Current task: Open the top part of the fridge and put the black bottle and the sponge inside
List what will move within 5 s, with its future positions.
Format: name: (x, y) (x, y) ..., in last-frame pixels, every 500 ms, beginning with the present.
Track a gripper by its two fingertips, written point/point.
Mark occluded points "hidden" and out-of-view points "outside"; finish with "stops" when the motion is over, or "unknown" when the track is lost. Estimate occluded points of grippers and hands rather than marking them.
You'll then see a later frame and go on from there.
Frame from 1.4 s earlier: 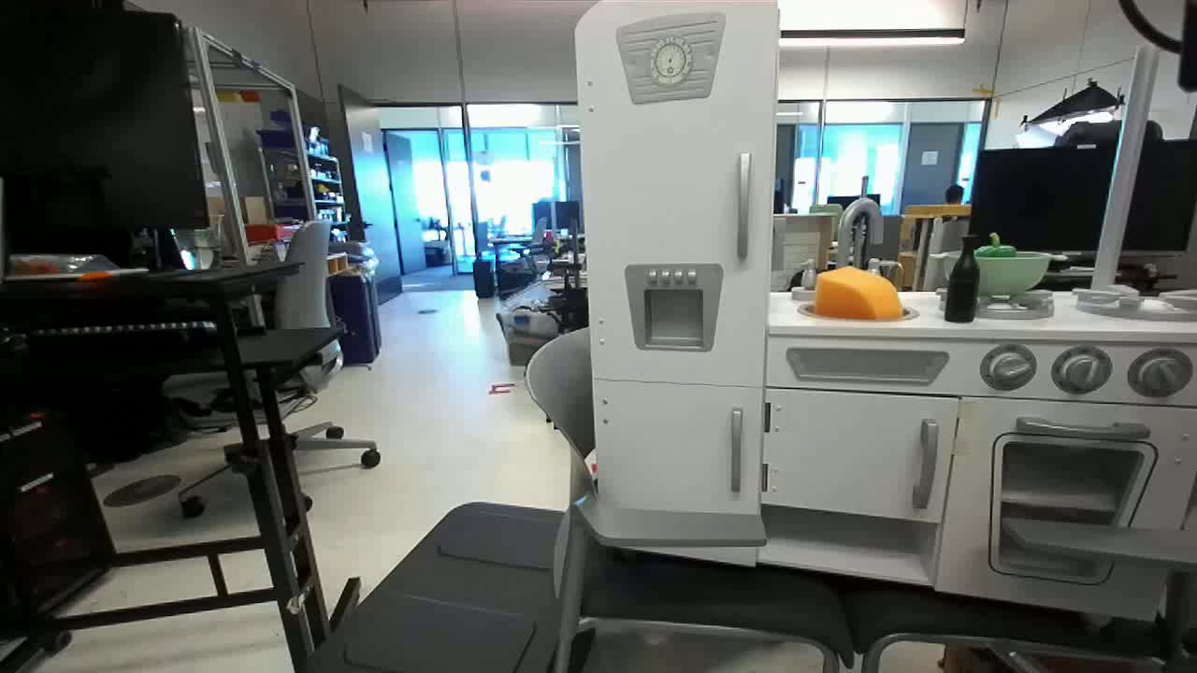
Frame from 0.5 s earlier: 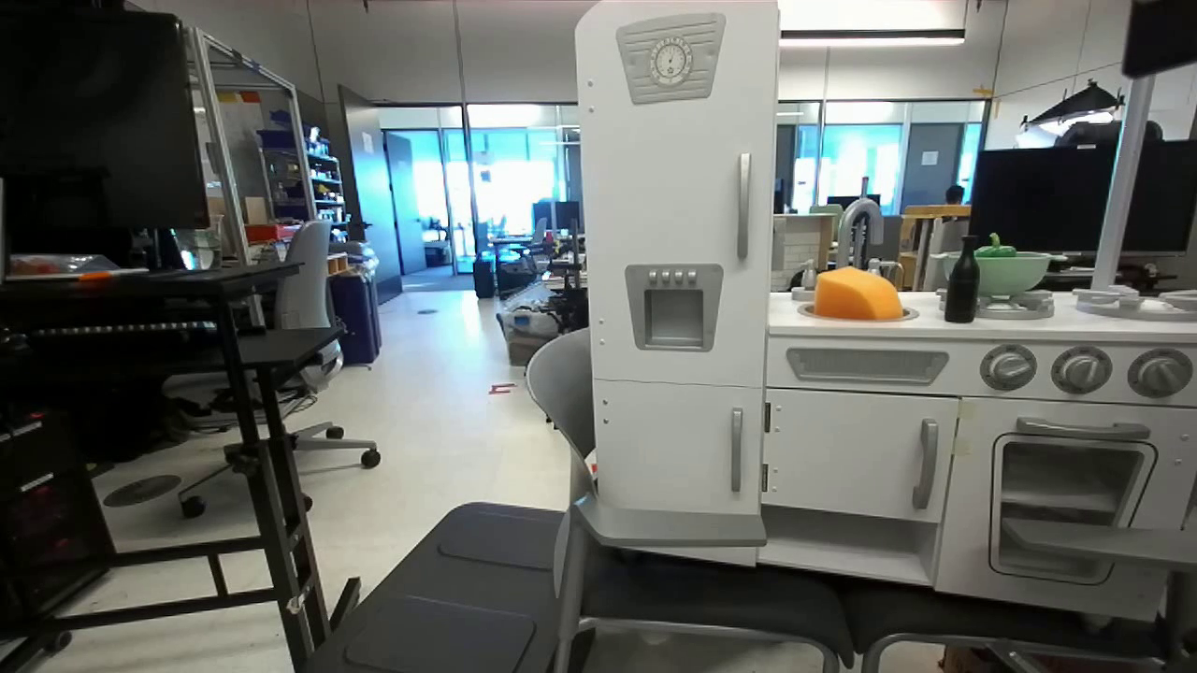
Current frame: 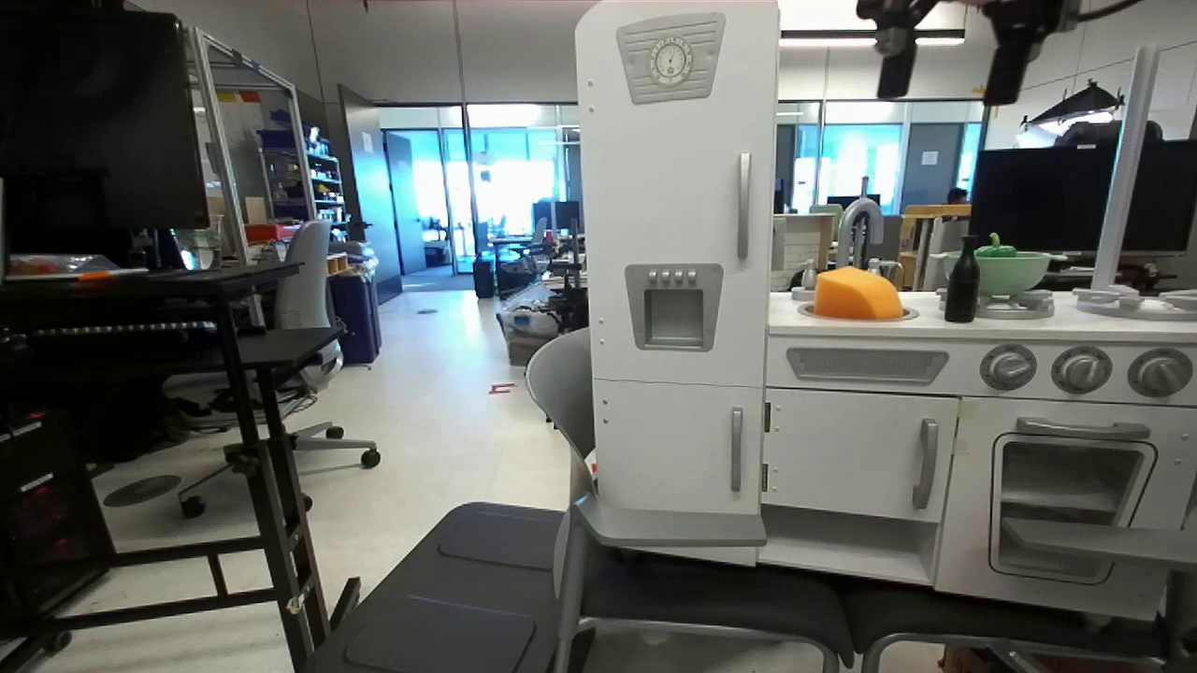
white toy fridge door with ice dispenser: (677, 194) (677, 194) (677, 194) (677, 194) (677, 194) (677, 194) (677, 194) (674, 197) (652, 205) (599, 213) (526, 208)
gripper: (995, 105)/(895, 101) (877, 166)/(785, 181) (831, 203)/(750, 216) (785, 207)/(713, 217) (773, 211)/(704, 221) (757, 217)/(711, 223) (750, 223)/(738, 224) (744, 225)/(732, 226) (707, 230)/(695, 231) (622, 264)/(579, 270) (562, 255)/(468, 276)

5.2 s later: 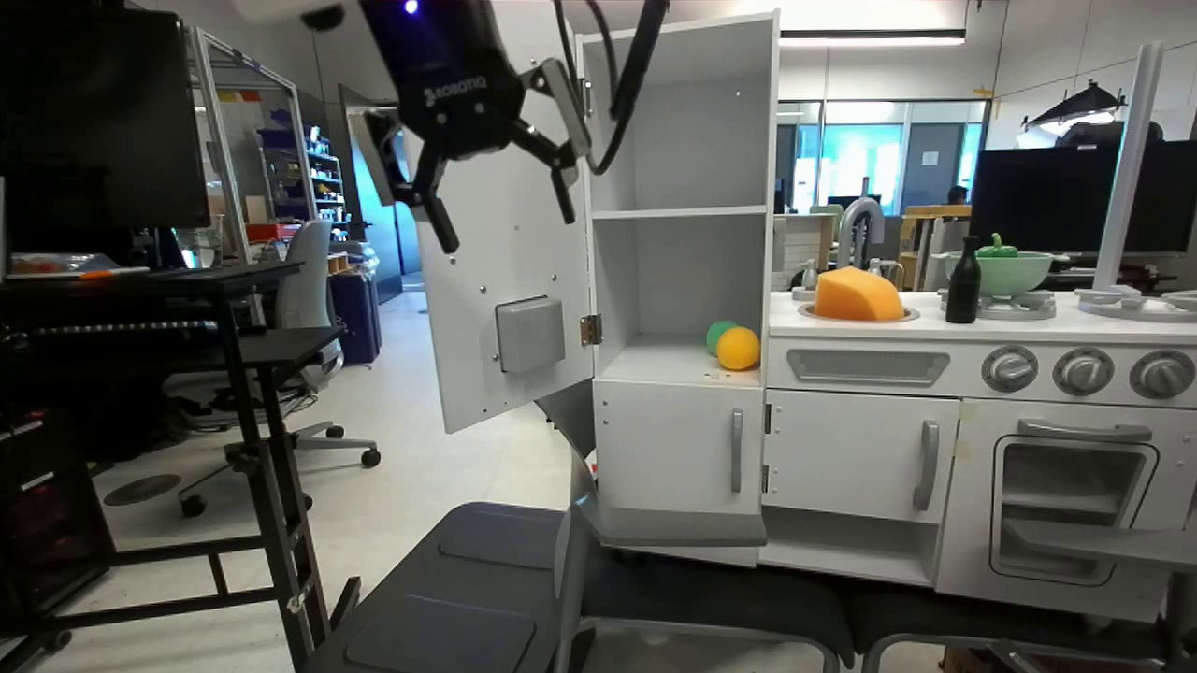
gripper: (568, 219)/(462, 247) (792, 133)/(688, 175) (1017, 153)/(929, 192) (1134, 208)/(1046, 237) (1101, 251)/(1006, 272) (1105, 227)/(1013, 247) (1049, 243)/(971, 263) (1019, 256)/(947, 279) (1017, 261)/(946, 284) (1001, 267)/(932, 290) (1000, 264)/(931, 288)

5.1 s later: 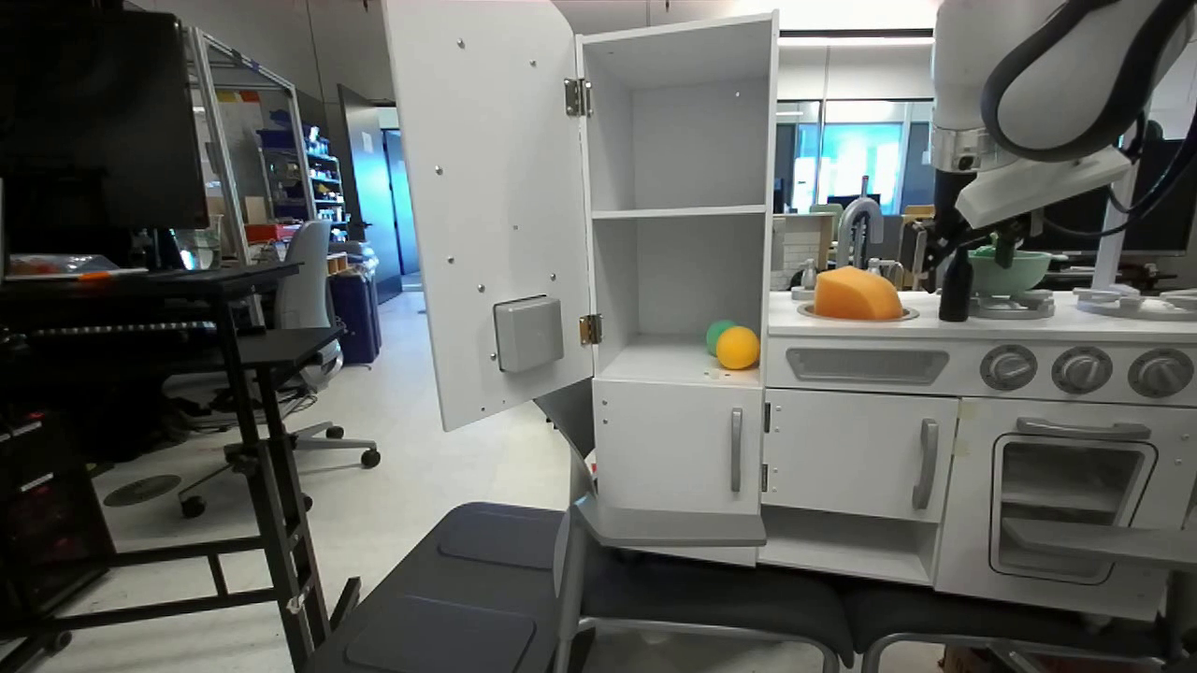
black bottle: (956, 284) (957, 284) (953, 283) (917, 271) (856, 222) (755, 121) (686, 144) (682, 176) (688, 187) (683, 196) (673, 196)
gripper: (1000, 265)/(931, 289) (988, 276)/(933, 296) (964, 284)/(940, 293) (922, 278)/(900, 287) (865, 229)/(846, 240) (759, 106)/(738, 115) (689, 148)/(670, 160) (692, 170)/(674, 182) (705, 166)/(669, 195) (703, 160)/(659, 198) (656, 151)/(614, 191)

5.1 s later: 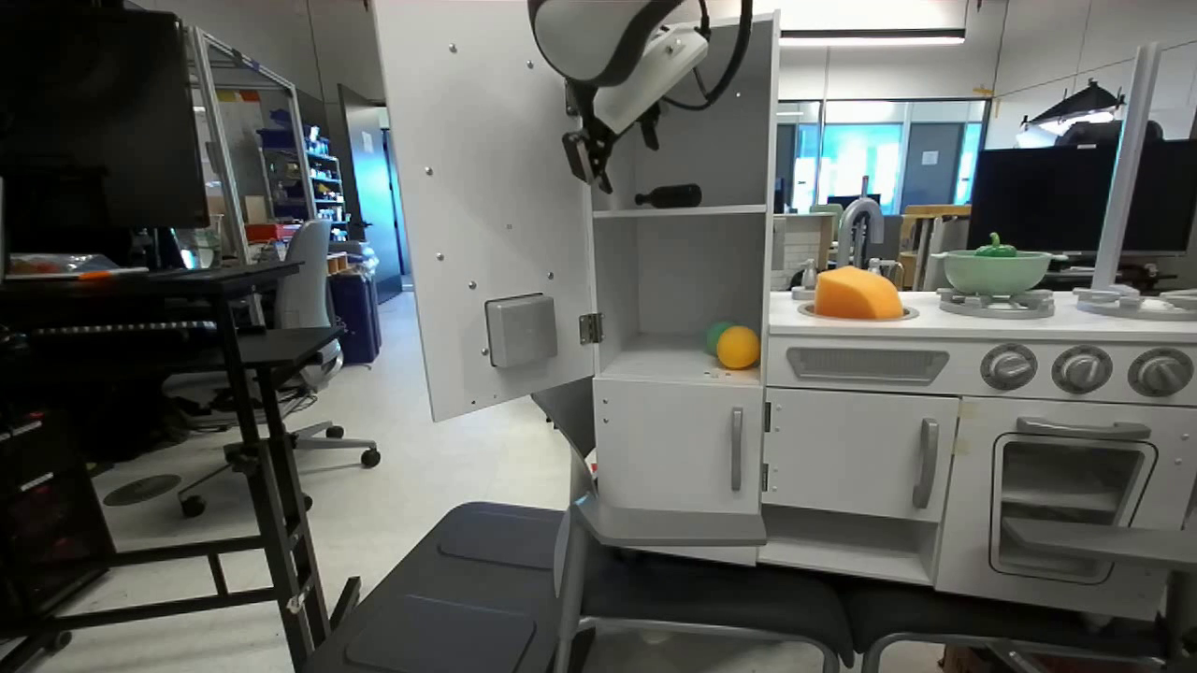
gripper: (651, 147)/(609, 187) (646, 110)/(604, 152) (669, 74)/(634, 110) (847, 26)/(821, 49) (1071, 66)/(1035, 89) (1106, 173)/(1048, 196) (998, 218)/(940, 240) (938, 252)/(884, 272) (889, 277)/(839, 295) (885, 282)/(836, 301) (872, 291)/(847, 301)

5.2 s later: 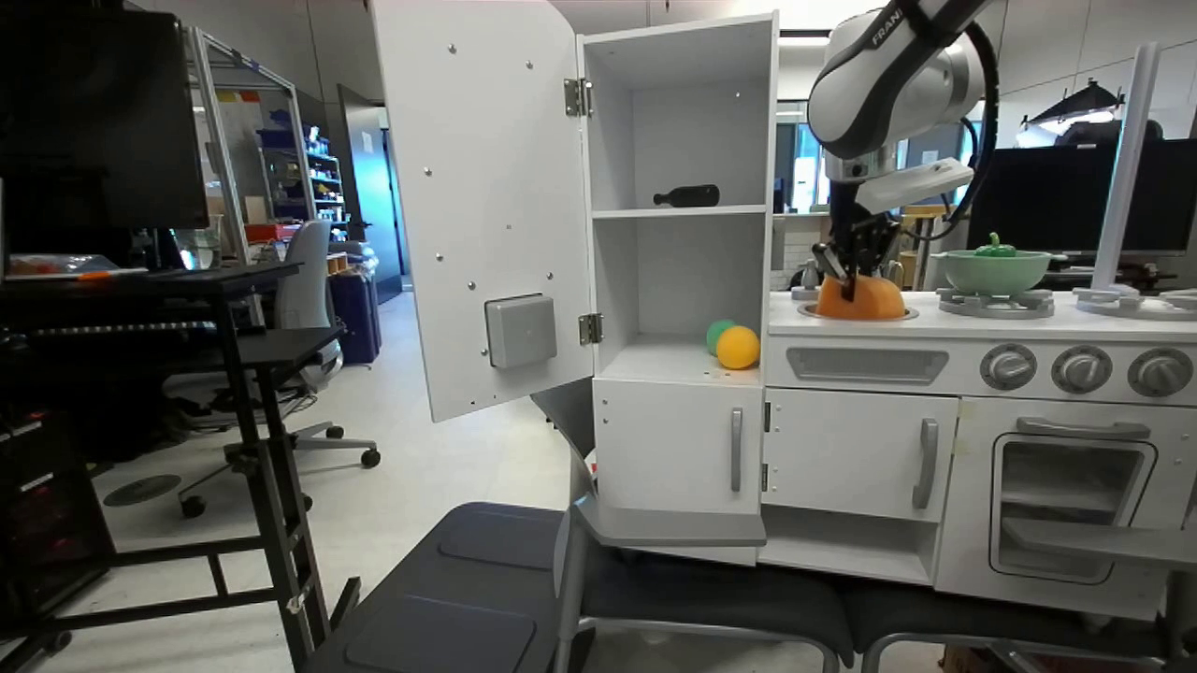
orange sponge: (858, 303) (869, 286) (905, 225) (914, 154) (816, 95) (736, 137) (704, 158) (688, 173) (681, 176) (674, 179) (667, 184)
gripper: (865, 294)/(851, 299) (865, 279)/(860, 281) (907, 210)/(901, 212) (908, 137)/(903, 140) (808, 75)/(802, 79) (729, 111)/(724, 116) (696, 134)/(692, 139) (683, 155)/(678, 160) (677, 155)/(661, 172) (674, 137)/(636, 178) (656, 131)/(616, 175)

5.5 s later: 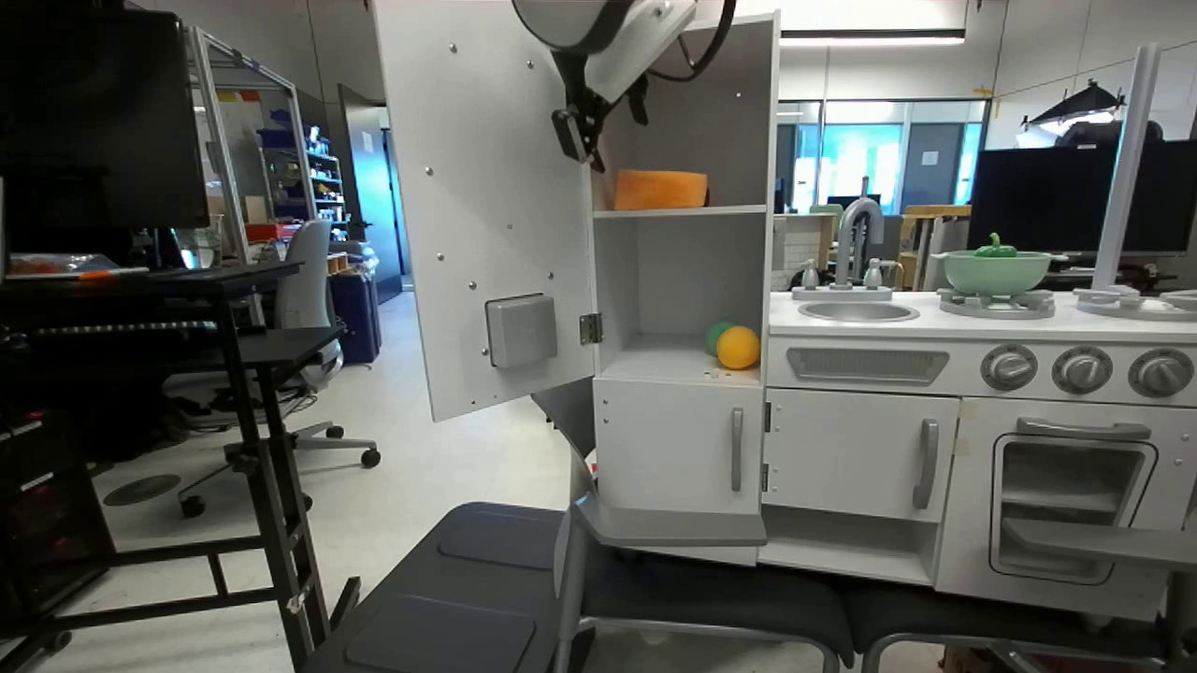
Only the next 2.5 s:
gripper: (641, 122)/(602, 167) (674, 59)/(634, 99) (717, 25)/(677, 57) (774, 4)/(725, 28) outside outside

